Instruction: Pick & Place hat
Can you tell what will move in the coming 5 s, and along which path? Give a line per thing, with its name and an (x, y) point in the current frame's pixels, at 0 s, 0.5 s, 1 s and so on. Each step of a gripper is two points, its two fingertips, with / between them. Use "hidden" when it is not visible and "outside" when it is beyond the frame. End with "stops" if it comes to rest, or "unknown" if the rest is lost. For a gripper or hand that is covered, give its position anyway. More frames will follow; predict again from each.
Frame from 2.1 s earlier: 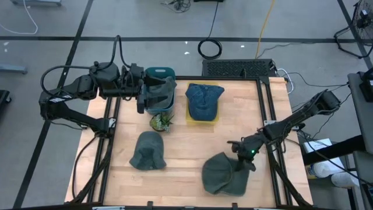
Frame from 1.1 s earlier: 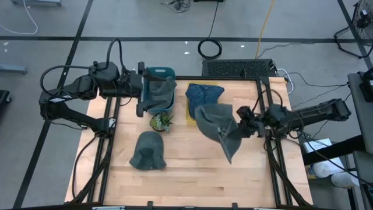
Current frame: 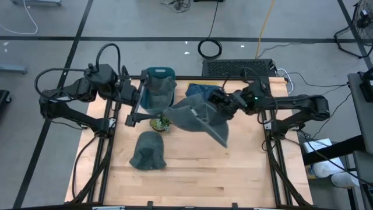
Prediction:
dark green cap with back strap: (199, 117) (189, 114) (185, 114) (184, 114) (169, 111) (150, 102) (159, 91) (162, 95) (161, 98) (160, 95) (158, 91)
robot's left gripper: (168, 94)/(161, 117) (167, 100)/(159, 122) (166, 104)/(158, 122) (164, 106)/(161, 115) (155, 110)/(155, 111) (140, 90)/(139, 90) (151, 71)/(150, 71) (153, 80)/(153, 80) (154, 91)/(154, 91) (154, 85)/(154, 85) (151, 84)/(151, 84)
robot's right gripper: (212, 123)/(212, 123) (201, 119)/(201, 119) (198, 119)/(198, 119) (198, 119)/(198, 119) (195, 114)/(194, 115) (200, 100)/(193, 103) (204, 72)/(196, 70) (213, 70)/(209, 57) (217, 72)/(216, 58) (214, 74)/(213, 60) (214, 74)/(213, 60)

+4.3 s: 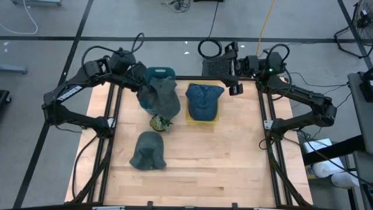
dark green cap with back strap: (161, 98) (158, 90) (158, 91) (158, 92) (158, 92) (158, 92) (158, 93) (158, 93) stops
robot's left gripper: (156, 90)/(156, 90) (151, 79)/(152, 80) (154, 86)/(154, 86) (157, 85)/(157, 85) (161, 86)/(161, 86) (163, 81)/(163, 82) (162, 85)/(162, 85) (163, 88)/(164, 90) (162, 85)/(164, 93) (158, 83)/(161, 96) (162, 74)/(166, 87)
robot's right gripper: (216, 73)/(214, 59) (214, 74)/(213, 60) (214, 74)/(212, 60) (212, 75)/(210, 61) (209, 75)/(208, 62) (208, 75)/(207, 62) (206, 77)/(205, 64) stops

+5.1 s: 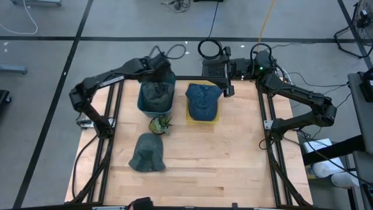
robot's left gripper: (161, 72)/(166, 86) (159, 65)/(166, 79) (155, 63)/(162, 78) (147, 73)/(153, 88) (146, 87)/(151, 101) (142, 104)/(147, 117) (131, 125)/(137, 135) (122, 143)/(131, 152) (118, 146)/(132, 151) (126, 143)/(139, 151) (134, 139)/(142, 151)

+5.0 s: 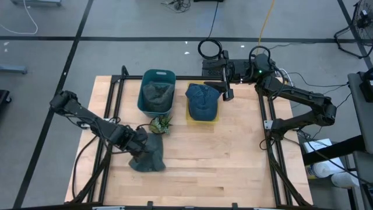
gray-green baseball cap: (147, 153) (147, 153) (147, 153) (149, 156) (150, 160) (153, 149) (159, 129) (166, 109) (175, 107) (180, 105) (181, 106)
robot's left gripper: (134, 139)/(142, 151) (137, 139)/(143, 152) (139, 139)/(144, 151) (146, 150)/(147, 153) (146, 155)/(146, 155) (150, 142)/(150, 142) (152, 119)/(152, 119) (159, 100)/(159, 100) (172, 97)/(172, 97) (180, 96)/(180, 96) (180, 99)/(180, 99)
robot's right gripper: (205, 81)/(203, 68) (205, 81)/(203, 68) (205, 81)/(204, 68) (205, 81)/(204, 68) (205, 78)/(203, 68) (202, 83)/(200, 78) (203, 80)/(201, 79) (199, 81)/(199, 82) (198, 84)/(198, 86) (197, 93)/(198, 96) (195, 97)/(196, 98)

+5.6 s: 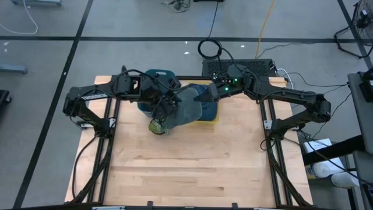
gray-green baseball cap: (182, 107) (181, 92) (180, 78) (179, 69) (178, 64) (178, 64) (178, 67) (175, 72) (166, 82) (157, 91) (155, 94)
robot's left gripper: (181, 101)/(180, 101) (180, 96)/(178, 101) (174, 90)/(176, 103) (172, 81)/(178, 89) (173, 69)/(181, 75) (177, 69)/(184, 74) (182, 76)/(183, 76) (182, 80)/(182, 80) (167, 93)/(167, 93) (147, 103)/(147, 103) (147, 97)/(147, 97)
robot's right gripper: (195, 99)/(195, 99) (197, 90)/(197, 90) (198, 79)/(198, 79) (199, 73)/(199, 73) (199, 71)/(199, 71) (198, 72)/(198, 72) (198, 73)/(198, 73) (199, 74)/(198, 73) (209, 71)/(209, 66) (213, 69)/(213, 64) (213, 69)/(213, 64)

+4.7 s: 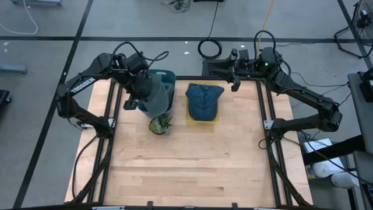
robot's left gripper: (146, 102)/(146, 102) (149, 95)/(149, 95) (151, 94)/(151, 94) (152, 97)/(152, 98) (148, 102)/(148, 103) (155, 101)/(155, 102) (155, 100)/(154, 103) (156, 95)/(154, 105) (154, 90)/(151, 102) (163, 85)/(163, 98) (173, 77)/(175, 89)

